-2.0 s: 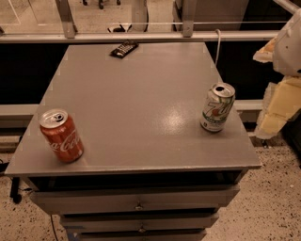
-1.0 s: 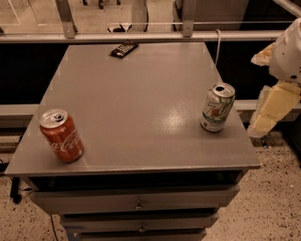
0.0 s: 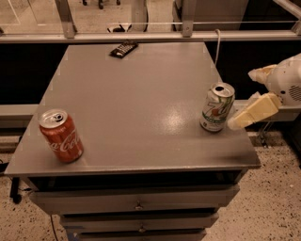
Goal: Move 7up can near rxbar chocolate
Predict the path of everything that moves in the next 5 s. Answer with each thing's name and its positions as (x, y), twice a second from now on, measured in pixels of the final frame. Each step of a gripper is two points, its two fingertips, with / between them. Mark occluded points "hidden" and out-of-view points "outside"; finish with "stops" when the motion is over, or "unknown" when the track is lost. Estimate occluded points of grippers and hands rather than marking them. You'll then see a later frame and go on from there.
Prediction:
7up can: (218, 107) (218, 107) (217, 105) (212, 95) (200, 70) (199, 62) (195, 58) (178, 56) (160, 54) (153, 40) (146, 26)
robot gripper: (230, 125)/(250, 74) (214, 119)/(233, 80) (206, 110)/(221, 84) (201, 95)/(211, 76) (190, 70)/(199, 50) (189, 62)/(199, 42) (185, 57)/(195, 39) (169, 53)/(177, 39) (152, 49)/(158, 40) (145, 36)/(151, 26) (137, 23)/(144, 13)

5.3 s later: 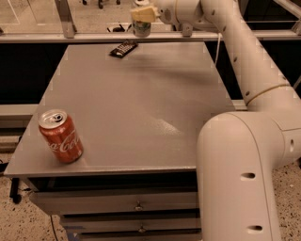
7up can: (141, 17) (139, 12) (136, 7) (136, 16) (135, 25) (134, 33) (135, 40) (137, 43) stops
robot gripper: (132, 14)/(139, 5) (129, 8)/(137, 2) (126, 2)/(134, 0) (125, 12)/(133, 7) (124, 21)/(133, 13) (124, 30)/(132, 20) (126, 37)/(134, 26) (127, 39)/(135, 29) (128, 40)/(136, 30) (128, 42)/(139, 29) (128, 45)/(145, 27)

